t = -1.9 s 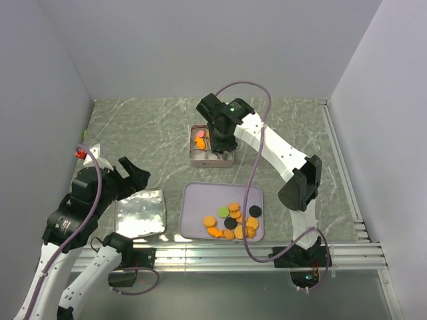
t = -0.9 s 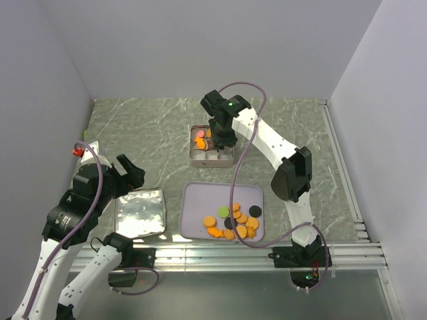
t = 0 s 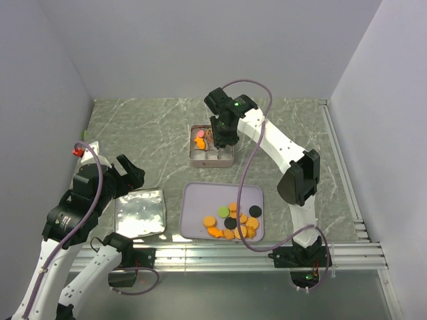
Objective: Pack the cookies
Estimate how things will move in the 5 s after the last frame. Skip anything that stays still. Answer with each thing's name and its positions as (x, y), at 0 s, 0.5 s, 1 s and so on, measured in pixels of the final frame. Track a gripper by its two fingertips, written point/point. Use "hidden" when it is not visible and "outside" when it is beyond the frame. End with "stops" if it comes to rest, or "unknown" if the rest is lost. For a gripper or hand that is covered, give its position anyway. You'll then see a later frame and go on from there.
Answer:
orange leaf-shaped cookie: (234, 207) (234, 207) (234, 207) (234, 207) (234, 207) (234, 207) hidden hidden hidden (219, 147) (222, 142)
metal tongs: (219, 144) (218, 144) (218, 145) (224, 150) (239, 178) (240, 205) (240, 214) (238, 213) (231, 191) (229, 156) (230, 145)
robot's left gripper: (120, 180)/(143, 171) (120, 180)/(143, 171) (120, 180)/(143, 171) (121, 180)/(143, 171) (129, 182)/(150, 174) (133, 185)/(154, 178) (134, 185)/(154, 178) (134, 185)/(154, 178) (135, 185)/(155, 178) (130, 180)/(150, 171) (123, 176)/(142, 167)
robot's right gripper: (219, 148)/(226, 147) (217, 149)/(226, 148) (215, 147)/(226, 146) (225, 154)/(236, 153) (235, 190)/(246, 188) (239, 212)/(251, 209) (240, 223)/(252, 220) (241, 224)/(249, 222) (232, 193)/(241, 191) (229, 160)/(237, 160) (228, 150)/(236, 150)

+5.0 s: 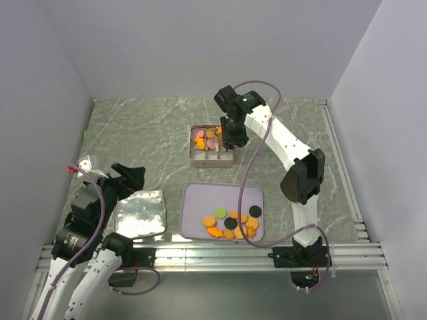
large round orange biscuit: (209, 221) (209, 221) (209, 221) (209, 221) (209, 221) (209, 221) (209, 221) (210, 220) (211, 217) (205, 184) (201, 153)
metal tongs: (230, 145) (230, 144) (231, 141) (236, 148) (232, 189) (228, 213) (227, 221) (227, 223) (226, 223) (217, 192) (212, 160)
robot's right gripper: (228, 150)/(236, 150) (228, 149)/(238, 149) (230, 148)/(240, 147) (236, 152)/(246, 151) (230, 203)/(241, 199) (227, 223)/(237, 218) (228, 229)/(238, 224) (227, 232)/(238, 226) (228, 232)/(236, 227) (215, 195)/(223, 192) (211, 167)/(219, 165)

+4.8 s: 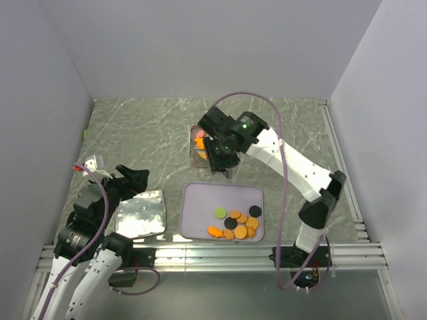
metal tongs: (213, 163) (211, 157) (210, 154) (209, 154) (208, 152) (215, 162) (233, 195) (234, 211) (230, 219) (228, 221) (215, 210)
robot's right gripper: (214, 173)/(222, 170) (212, 162)/(219, 161) (207, 164)/(215, 162) (206, 162)/(215, 160) (205, 162)/(217, 159) (209, 155)/(221, 153) (232, 201)/(244, 197) (236, 220)/(249, 215) (232, 228)/(244, 222) (231, 229)/(240, 225) (217, 216)/(225, 212)

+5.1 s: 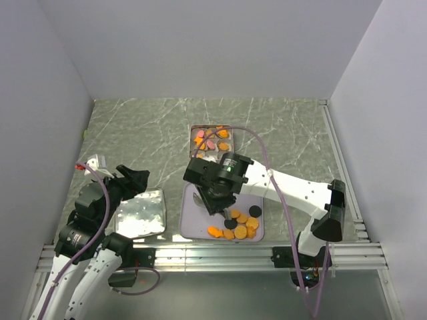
green round cookie: hidden hidden (205, 143) (210, 148) (209, 155) stops
metal tongs: (212, 207) (211, 168) (213, 149) (218, 152) (218, 154) (216, 150) (233, 168) (243, 200) (245, 218) (245, 223) (244, 222)
robot's right gripper: (214, 212)/(222, 208) (205, 161)/(213, 160) (214, 155)/(223, 154) (217, 157)/(225, 156) (218, 161)/(228, 159) (215, 156)/(227, 153) (228, 169)/(240, 167) (244, 217)/(257, 214) (244, 225)/(256, 223) (246, 232)/(257, 228) (246, 232)/(256, 229)

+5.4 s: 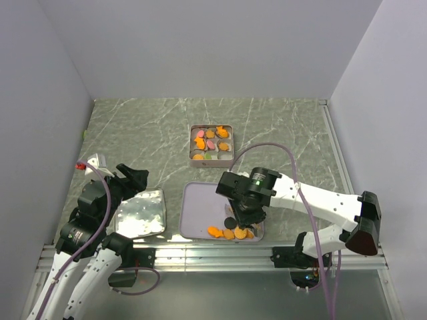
small round orange cookie: (232, 209) (222, 180) (222, 149) (223, 147) (223, 147) (223, 150) (224, 154) (225, 157) stops
metal tongs: (242, 219) (234, 189) (232, 154) (233, 151) (234, 151) (233, 154) (232, 158) (231, 154) (263, 149) (274, 158) (273, 162)
robot's right gripper: (243, 228)/(252, 225) (233, 198)/(241, 196) (228, 152)/(235, 151) (234, 158)/(241, 157) (233, 157)/(240, 156) (231, 159)/(238, 158) (232, 164)/(241, 163) (231, 160)/(243, 158) (263, 145)/(275, 147) (270, 160)/(280, 163) (264, 170)/(276, 173)

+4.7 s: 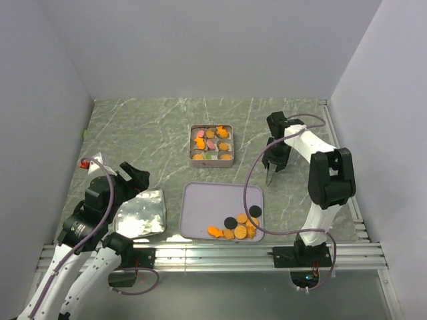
square tin lid with rabbit picture: (140, 213) (140, 213) (140, 213) (140, 213) (149, 195) (157, 136) (176, 102) (182, 104) (184, 109) (186, 111) (191, 106)
robot's left gripper: (129, 182)/(147, 172) (142, 186)/(162, 177) (153, 200)/(168, 194) (158, 205)/(167, 202) (163, 203)/(163, 203) (170, 129)/(170, 129) (161, 88)/(161, 88) (161, 96)/(161, 96) (157, 102)/(157, 102) (159, 105)/(159, 105) (169, 107)/(162, 106)
robot's right gripper: (267, 168)/(277, 171) (264, 169)/(279, 174) (269, 162)/(286, 168) (268, 173)/(286, 179) (267, 173)/(285, 180) (254, 142)/(270, 150) (227, 96)/(224, 110) (216, 88)/(203, 97) (205, 96)/(197, 103) (203, 96)/(201, 98) (213, 86)/(211, 88)

